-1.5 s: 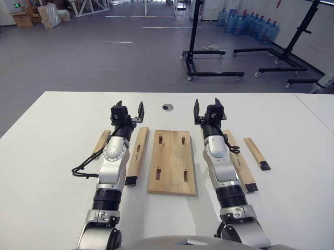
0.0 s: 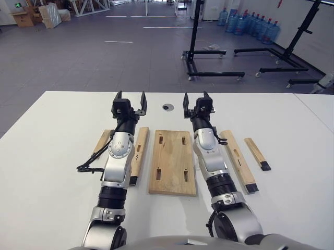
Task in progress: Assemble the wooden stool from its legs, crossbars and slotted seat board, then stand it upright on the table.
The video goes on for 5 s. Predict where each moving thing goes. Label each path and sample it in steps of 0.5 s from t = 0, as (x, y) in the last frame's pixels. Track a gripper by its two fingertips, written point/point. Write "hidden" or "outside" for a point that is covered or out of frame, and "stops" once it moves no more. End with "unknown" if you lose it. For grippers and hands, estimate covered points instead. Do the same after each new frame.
short wooden crossbar: (257, 154) (257, 154) (257, 154) (256, 154) (254, 153) (253, 153) (224, 135) (170, 113) (148, 107) (149, 111) (149, 116)
left gripper: (121, 91)/(144, 91) (122, 90)/(144, 91) (122, 90)/(144, 90) (124, 95)/(146, 95) (122, 97)/(145, 97) (122, 97)/(144, 97) (127, 100)/(147, 99) (139, 105)/(154, 102) (143, 108)/(155, 104) (143, 109)/(153, 106) (142, 110)/(150, 107)
right gripper: (186, 92)/(205, 91) (184, 92)/(202, 91) (182, 91)/(200, 90) (245, 109)/(265, 111) (249, 155)/(268, 154) (248, 155)/(261, 154) (222, 138)/(231, 136) (171, 121)/(178, 115) (150, 116)/(157, 109) (150, 120)/(157, 112) (149, 125)/(157, 116)

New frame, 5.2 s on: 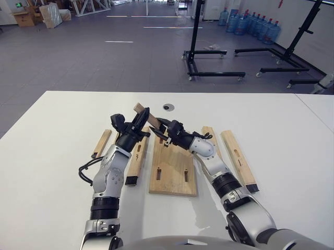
short wooden crossbar: (149, 118) (123, 123) (104, 128) (107, 132) (108, 131) (109, 132) (109, 133) (111, 133) (113, 134) stops
left gripper: (142, 110)/(149, 107) (116, 116)/(123, 113) (97, 122)/(104, 119) (101, 125)/(108, 122) (103, 124)/(109, 121) (104, 125)/(110, 122) (104, 127)/(111, 124) (106, 129)/(114, 127) (108, 131)/(118, 130) (106, 120)/(120, 121) (109, 106)/(123, 108)
right gripper: (149, 127)/(157, 118) (170, 112)/(183, 106) (187, 101)/(203, 98) (184, 104)/(200, 100) (183, 104)/(199, 100) (183, 104)/(199, 100) (183, 104)/(199, 100) (183, 105)/(199, 101) (184, 105)/(198, 101) (183, 104)/(198, 99) (180, 102)/(196, 98)

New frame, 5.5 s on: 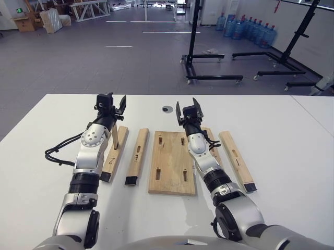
short wooden crossbar: (115, 135) (111, 135) (113, 135) (114, 135) (115, 134) (113, 126) (108, 107) (122, 97) (141, 95) (144, 97) (146, 98)
wooden leg marked 2: (114, 154) (112, 153) (113, 153) (113, 154) (115, 153) (115, 146) (116, 127) (142, 114) (168, 112) (170, 115) (173, 116)
left gripper: (112, 93)/(126, 95) (81, 82)/(99, 83) (82, 125)/(104, 126) (98, 162)/(120, 163) (102, 165)/(121, 166) (104, 159)/(118, 158) (107, 142)/(121, 141) (127, 136)/(139, 137) (145, 140)/(154, 145) (146, 142)/(156, 148) (146, 141)/(153, 146)
right gripper: (177, 101)/(193, 97) (182, 102)/(198, 99) (186, 107)/(202, 104) (187, 109)/(203, 106) (187, 109)/(204, 106) (188, 109)/(204, 107) (186, 106)/(201, 103) (184, 97)/(191, 97) (187, 94)/(181, 97) (185, 94)/(179, 96) (183, 92)/(179, 91)

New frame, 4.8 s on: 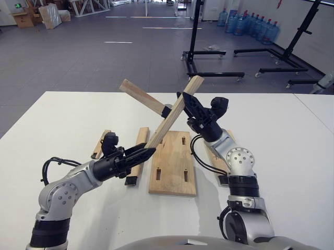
short wooden crossbar: (146, 98) (146, 99) (157, 105) (168, 110) (170, 115) (169, 119) (170, 121) (174, 121) (176, 118) (175, 117) (171, 119)
wooden leg marked 2: (171, 117) (175, 116) (185, 114) (194, 112) (194, 115) (193, 118) (194, 120) (198, 121) (199, 120) (198, 119) (195, 119)
slotted wooden seat board: (173, 162) (173, 162) (173, 162) (173, 162) (172, 162) (171, 164) (170, 166) (169, 167) stops
left gripper: (147, 143)/(156, 149) (146, 137)/(149, 142) (136, 131)/(143, 134) (127, 125)/(137, 127) (124, 123)/(134, 125) (123, 125)/(133, 126) (122, 126)/(132, 127) (123, 125)/(133, 126) (124, 125)/(135, 126) (130, 129)/(141, 131) (149, 142)/(161, 150)
right gripper: (183, 92)/(177, 92) (185, 93)/(181, 90) (188, 99)/(186, 92) (190, 105)/(192, 95) (189, 110)/(191, 99) (189, 113)/(189, 103) (191, 115)/(191, 106) (190, 128)/(192, 115) (196, 110)/(201, 93) (200, 89)/(206, 69) (190, 101)/(197, 81)

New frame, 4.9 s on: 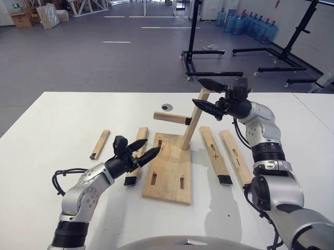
wooden leg marked 1: (237, 161) (237, 161) (237, 161) (239, 161) (239, 161) (236, 161) (207, 153) (179, 145) (150, 137) (138, 126) (126, 114)
left gripper: (148, 140)/(160, 148) (152, 150)/(166, 159) (153, 149)/(166, 159) (135, 127)/(153, 132) (96, 123)/(121, 120) (104, 115)/(129, 113) (120, 118)/(140, 120) (135, 121)/(150, 128) (151, 124)/(160, 136) (137, 114)/(145, 122) (123, 103)/(130, 108)
right gripper: (192, 99)/(198, 80) (184, 107)/(189, 84) (187, 99)/(194, 75) (242, 66)/(268, 64) (225, 136)/(248, 135) (225, 160)/(243, 158) (202, 158)/(216, 152) (180, 156)/(189, 145) (158, 153)/(162, 138) (163, 153)/(166, 135) (169, 152)/(171, 131)

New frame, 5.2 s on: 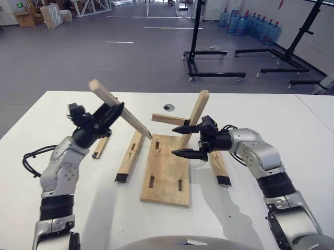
short wooden crossbar: (170, 120) (170, 120) (170, 120) (169, 121) (168, 123) (167, 125) (168, 126) (169, 126) (172, 127) (173, 129) (173, 130)
wooden leg marked 2: (194, 121) (193, 121) (193, 121) (193, 121) (192, 123) (191, 126) (192, 127) (194, 127) (196, 128) stops
wooden leg marked 1: (121, 109) (130, 114) (139, 118) (146, 122) (144, 124) (142, 126) (143, 127) (144, 127) (147, 127) (150, 127) (151, 127)
slotted wooden seat board: (166, 170) (166, 171) (166, 171) (167, 172) (167, 175) (165, 179) (165, 180) (167, 180) (169, 180) stops
left gripper: (117, 98)/(124, 103) (128, 103)/(134, 109) (140, 108)/(144, 116) (148, 112)/(151, 122) (147, 114)/(149, 123) (145, 115)/(147, 125) (146, 116)/(148, 126) (147, 116)/(149, 126) (150, 116)/(152, 124) (153, 117)/(155, 124) (154, 117)/(157, 124)
right gripper: (172, 152)/(172, 130) (174, 135)/(175, 113) (177, 119)/(178, 96) (176, 105)/(180, 81) (164, 106)/(172, 86) (156, 110)/(154, 132) (155, 114)/(154, 132) (158, 117)/(157, 129) (161, 120)/(160, 130) (162, 123)/(162, 132) (162, 124)/(162, 133)

